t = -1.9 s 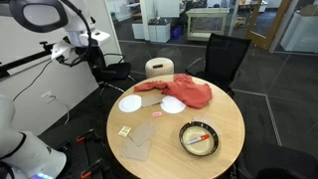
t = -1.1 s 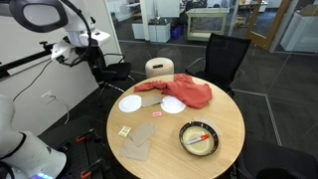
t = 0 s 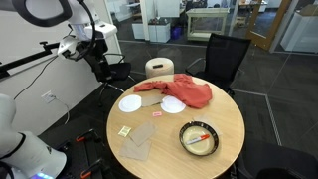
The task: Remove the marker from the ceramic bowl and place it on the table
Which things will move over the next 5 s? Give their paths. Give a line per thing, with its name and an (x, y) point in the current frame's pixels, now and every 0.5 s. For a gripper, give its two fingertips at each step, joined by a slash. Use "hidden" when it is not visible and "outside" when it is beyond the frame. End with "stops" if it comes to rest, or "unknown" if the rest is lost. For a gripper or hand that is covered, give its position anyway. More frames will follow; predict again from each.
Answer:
gripper: (113, 82)/(108, 73) (135, 82)/(130, 72) (161, 89)/(154, 79) (177, 102)/(170, 91) (178, 102)/(170, 90) (185, 109)/(177, 97) (192, 121)/(185, 108) (197, 131)/(190, 118) (201, 141)/(194, 128) (204, 144)/(197, 130) (202, 144)/(196, 130)

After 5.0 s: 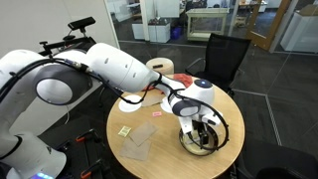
marker with red cap: (198, 139) (198, 139) (198, 140) (201, 139) (205, 132) (197, 122) (180, 119) (168, 119) (164, 120) (165, 123) (166, 126)
gripper: (202, 144)/(196, 130) (202, 146)/(195, 132) (201, 146)/(197, 137) (201, 142)/(199, 138) (205, 133)/(204, 130) (200, 123)/(198, 119) (181, 119)/(179, 117) (169, 119)/(166, 118) (166, 119)/(163, 118) (168, 123)/(165, 121) (169, 126)/(166, 124)

